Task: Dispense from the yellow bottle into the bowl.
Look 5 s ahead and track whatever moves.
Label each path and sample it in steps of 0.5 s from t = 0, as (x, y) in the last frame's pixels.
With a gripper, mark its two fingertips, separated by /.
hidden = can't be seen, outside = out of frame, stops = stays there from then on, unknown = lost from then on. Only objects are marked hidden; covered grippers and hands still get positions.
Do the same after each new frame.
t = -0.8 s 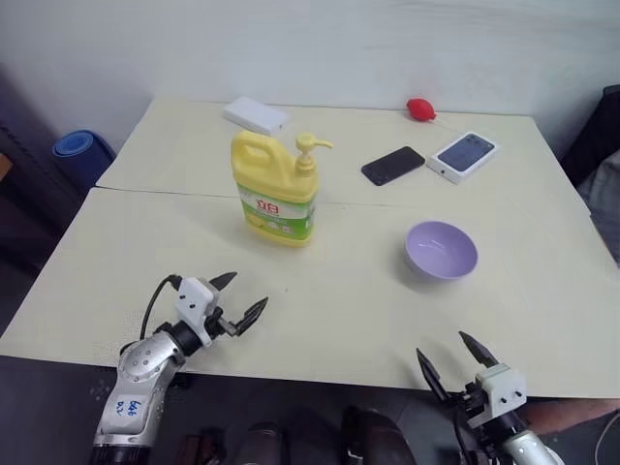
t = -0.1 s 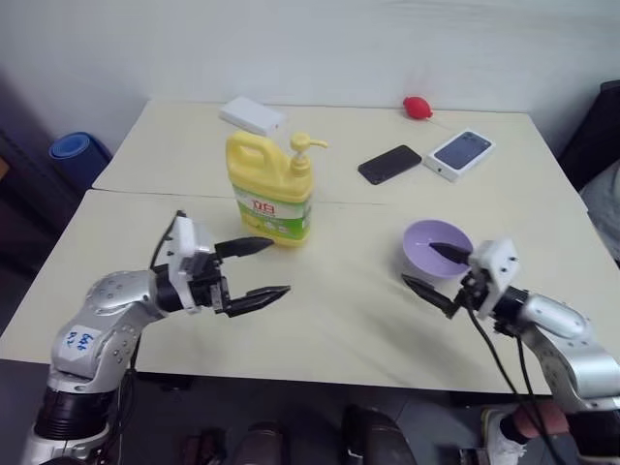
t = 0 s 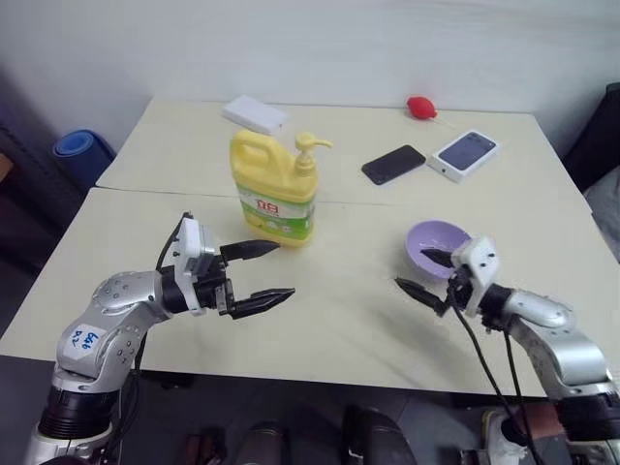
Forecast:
purple bowl: (441, 251) (441, 251) (415, 223) (355, 174) (343, 165) (336, 160) (334, 158) (331, 156) (329, 157) (348, 178) (414, 232)
yellow bottle pump head: (309, 144) (309, 144) (309, 144) (309, 144) (297, 140) (293, 139) (293, 144) (291, 149) (288, 153) (290, 146) (292, 140)
left gripper: (280, 245)/(295, 290) (285, 248)/(299, 294) (276, 197)/(292, 238) (266, 99)/(283, 121) (305, 104)/(312, 114) (318, 108)/(320, 113) (318, 114)/(319, 118) (314, 120)/(317, 124) (310, 124)/(312, 127) (290, 103)/(293, 107) (258, 210)/(260, 216)
right gripper: (419, 251)/(394, 279) (414, 256)/(396, 272) (392, 234)/(380, 245) (343, 194)/(336, 203) (332, 184)/(325, 194) (325, 179)/(318, 189) (323, 177)/(316, 188) (321, 175)/(314, 186) (319, 175)/(311, 186) (336, 194)/(328, 204) (398, 247)/(390, 255)

